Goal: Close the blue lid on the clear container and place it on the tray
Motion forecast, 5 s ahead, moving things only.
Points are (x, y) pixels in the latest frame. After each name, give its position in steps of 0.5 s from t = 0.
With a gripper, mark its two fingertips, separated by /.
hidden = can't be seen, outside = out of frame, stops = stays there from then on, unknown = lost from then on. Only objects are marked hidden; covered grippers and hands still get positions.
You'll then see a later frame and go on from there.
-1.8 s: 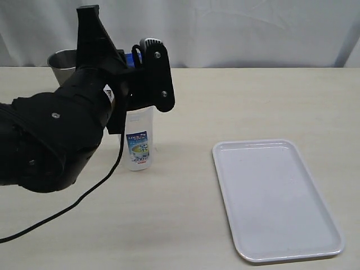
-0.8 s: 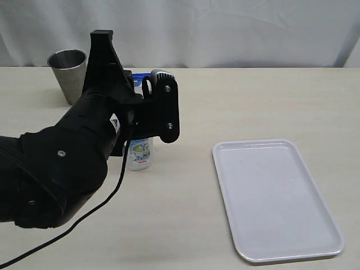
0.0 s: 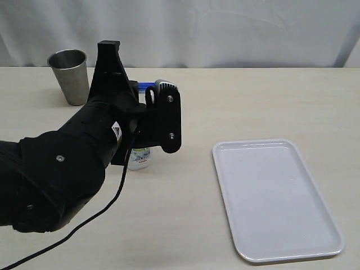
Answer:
blue lid: (141, 88) (138, 92) (137, 92) (135, 94) (133, 95) (131, 97) (132, 100) stops
robot's left gripper: (132, 86)/(133, 90) (128, 98)/(129, 103) (127, 99)/(127, 103) (129, 107)/(129, 111) (124, 105)/(124, 109) (122, 110)/(122, 114) (124, 117)/(124, 121) (122, 103)/(124, 135) (118, 106)/(122, 139) (118, 118)/(129, 151) (92, 68)/(114, 91)

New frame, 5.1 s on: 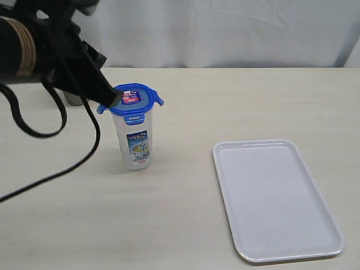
robot's left gripper: (91, 55)/(104, 65) (135, 84)/(136, 85) (107, 59)/(109, 60) (66, 57)/(67, 57) (40, 58)/(42, 58) (38, 60)/(40, 61) outside (58, 76)/(59, 76) (82, 78)/(83, 79) (94, 85)/(95, 86) (96, 100)/(97, 101)
robot's right gripper: outside outside outside outside outside outside outside (303, 94)/(306, 93) (261, 115)/(264, 114) (202, 106)/(204, 105) (157, 115)/(159, 115)

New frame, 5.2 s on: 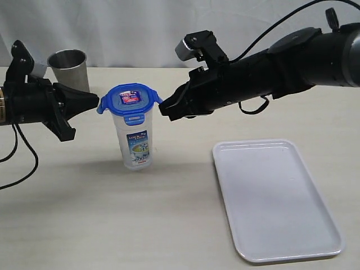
robot's left gripper: (98, 100)/(99, 101) (100, 102)/(101, 103) (95, 93)/(96, 94) (96, 88)/(97, 89) (100, 94)/(101, 95) (102, 98)/(103, 99) (103, 100)/(103, 101) (103, 103)/(104, 104) (104, 104)/(104, 105) stops
robot's right gripper: (158, 110)/(160, 109) (159, 104)/(160, 103) (157, 117)/(158, 116) (154, 126)/(155, 125) (149, 123)/(151, 122) (153, 117)/(154, 116) (154, 114)/(155, 114) (153, 114)/(155, 113) (153, 112)/(155, 111) (154, 110)/(155, 109) (156, 105)/(157, 105)

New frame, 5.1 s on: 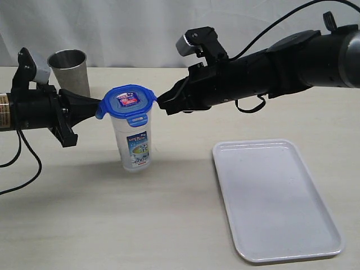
blue lid: (128, 102) (128, 102) (128, 102) (128, 102) (128, 102) (128, 102) (128, 101) (131, 102) (132, 110) (134, 120) (132, 119)
clear container: (132, 136) (132, 136) (132, 136) (132, 136) (132, 135) (132, 135) (132, 134) (132, 133) (131, 143) (130, 152) (129, 151)
robot's left gripper: (104, 107)/(105, 108) (81, 105)/(82, 106) (96, 144)/(97, 146) (100, 130)/(119, 166) (116, 125)/(134, 156) (124, 123)/(140, 154) (138, 115)/(155, 148) (140, 118)/(154, 145) (145, 129)/(151, 156) (148, 138)/(147, 169) (147, 136)/(148, 167)
robot's right gripper: (156, 103)/(157, 102) (162, 102)/(164, 101) (172, 95)/(173, 94) (172, 95)/(173, 94) (171, 96)/(173, 95) (171, 96)/(172, 95) (170, 97)/(172, 96) (168, 87)/(186, 75) (159, 13)/outside (130, 95)/(137, 69) (131, 147)/(135, 118)

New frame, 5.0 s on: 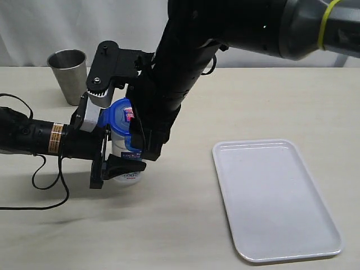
blue lid: (132, 119) (124, 109) (119, 100) (120, 100) (122, 101) (121, 102) (119, 103) (115, 103) (114, 107) (121, 118) (123, 129)
clear container: (129, 151) (124, 143) (121, 135) (121, 136) (123, 138) (122, 137) (121, 136) (119, 137) (117, 138) (120, 131) (121, 130)
robot's left gripper: (147, 136)/(148, 167) (142, 130)/(147, 157) (136, 123)/(144, 147) (135, 122)/(142, 148) (138, 124)/(143, 152) (138, 124)/(143, 151) (137, 124)/(142, 152) (134, 124)/(140, 151) (133, 124)/(138, 152) (137, 114)/(140, 148) (136, 116)/(135, 151)
robot's right gripper: (131, 147)/(135, 118) (129, 142)/(132, 116) (121, 136)/(120, 111) (117, 125)/(124, 102) (107, 85)/(124, 73) (143, 95)/(160, 90) (130, 105)/(147, 102) (122, 109)/(138, 109) (116, 114)/(130, 116) (133, 91)/(143, 82) (121, 119)/(122, 91)

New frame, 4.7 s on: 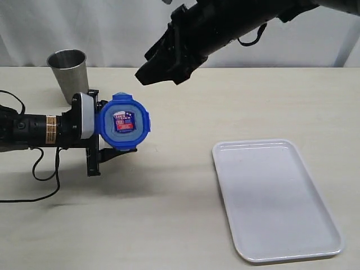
blue lid: (124, 123) (123, 132) (122, 136) (127, 147) (130, 144) (122, 107) (111, 82) (111, 81) (116, 85) (121, 84) (125, 83)
clear container: (121, 128) (120, 132) (120, 133) (120, 139) (121, 137) (122, 121) (119, 112) (119, 114) (118, 117) (118, 115) (117, 113)
robot's left gripper: (136, 116)/(137, 150) (136, 116)/(135, 151) (136, 117)/(135, 152) (137, 118)/(135, 156) (136, 119)/(134, 161) (132, 104)/(141, 135) (127, 98)/(141, 116) (126, 101)/(141, 118) (126, 105)/(140, 124) (126, 104)/(140, 124) (123, 103)/(138, 123)
robot's right gripper: (136, 79)/(145, 60) (112, 124)/(115, 97) (112, 135)/(114, 111) (114, 148)/(117, 127) (127, 154)/(128, 134) (101, 73)/(115, 56) (101, 77)/(122, 67) (106, 80)/(126, 70) (140, 85)/(158, 75) (146, 82)/(164, 73) (95, 37)/(117, 32)

